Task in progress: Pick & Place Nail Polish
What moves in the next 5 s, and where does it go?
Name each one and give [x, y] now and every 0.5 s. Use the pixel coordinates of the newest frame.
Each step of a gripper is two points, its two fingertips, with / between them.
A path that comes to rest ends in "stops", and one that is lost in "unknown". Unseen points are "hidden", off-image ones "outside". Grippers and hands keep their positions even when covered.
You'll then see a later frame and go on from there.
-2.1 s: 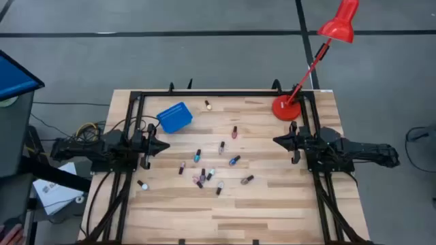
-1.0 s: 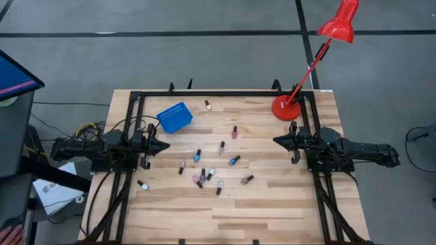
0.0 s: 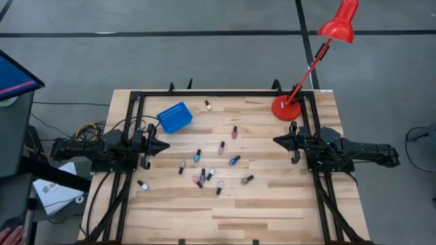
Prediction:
robot's left gripper: [170, 146]/[170, 146] [170, 146]/[170, 146] [170, 146]/[170, 146] [169, 143]/[169, 144] [168, 145]/[167, 146] [144, 126]/[143, 127] [163, 131]/[162, 131] [174, 185]/[174, 185] [151, 197]/[151, 197] [153, 188]/[148, 195] [148, 181]/[144, 192]

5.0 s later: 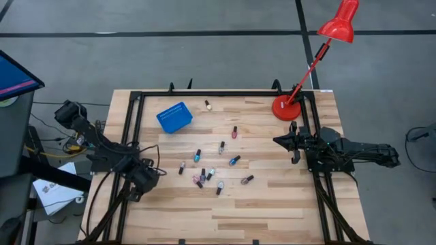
robot's left gripper: [148, 181]/[144, 192] [149, 181]/[145, 192] [148, 180]/[144, 192] [145, 182]/[143, 190] [145, 184]/[143, 189] [149, 185]/[147, 190] [175, 168]/[175, 173] [192, 117]/[194, 120] [184, 105]/[187, 108] [181, 113]/[184, 116] [181, 113]/[184, 117]

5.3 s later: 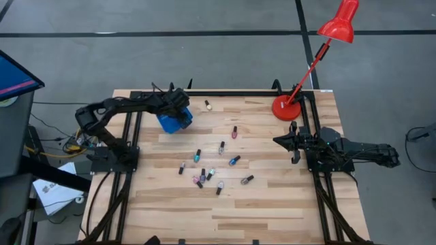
pale pink nail polish bottle: [182, 168] [182, 168] [182, 168] hidden hidden hidden hidden hidden [174, 104] hidden hidden
robot's left gripper: [181, 111]/[185, 116] [181, 116]/[187, 121] [181, 149]/[188, 152] [178, 165]/[185, 169] [177, 167]/[184, 172] [176, 169]/[182, 173] [178, 170]/[180, 171] [185, 152]/[187, 152] [176, 107]/[178, 107] [179, 117]/[181, 118] [178, 122]/[181, 123]

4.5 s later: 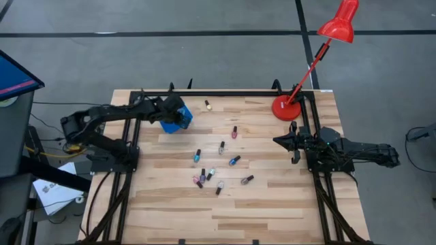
robot's left gripper: [179, 117]/[181, 118] [178, 122]/[181, 123] [177, 120]/[181, 122] [188, 102]/[194, 106] [205, 85]/[211, 89] [205, 99]/[212, 102] [204, 100]/[211, 102] [204, 101]/[212, 102] [209, 99]/[215, 101] [203, 92]/[206, 101] [208, 98]/[208, 107]

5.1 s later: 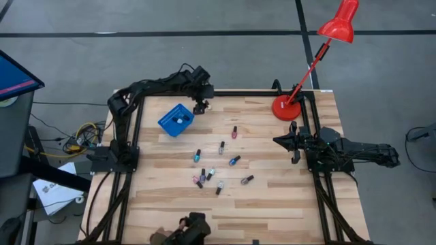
robot's left gripper: [208, 98]/[208, 107] [209, 101]/[207, 110] [210, 105]/[208, 113] [210, 108]/[209, 113] [210, 110]/[209, 112] [211, 103]/[210, 105] [190, 98]/[191, 99] [172, 117]/[173, 118] [172, 126]/[173, 127] [172, 127]/[175, 129] [180, 115]/[188, 120]

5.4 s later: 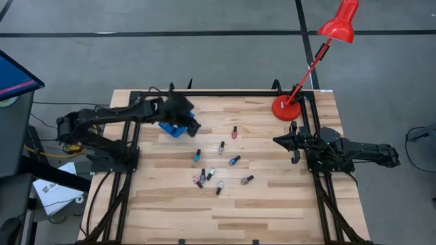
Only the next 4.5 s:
turquoise nail polish bottle: [198, 156] [198, 156] [198, 156] [197, 155] [196, 154] [194, 149] [178, 120] [170, 119] [168, 122] [168, 122]
robot's left gripper: [195, 121]/[201, 126] [195, 141]/[201, 146] [193, 148]/[201, 153] [193, 152]/[200, 157] [195, 155]/[196, 156] [199, 145]/[200, 146] [181, 108]/[183, 108] [171, 114]/[173, 115] stops

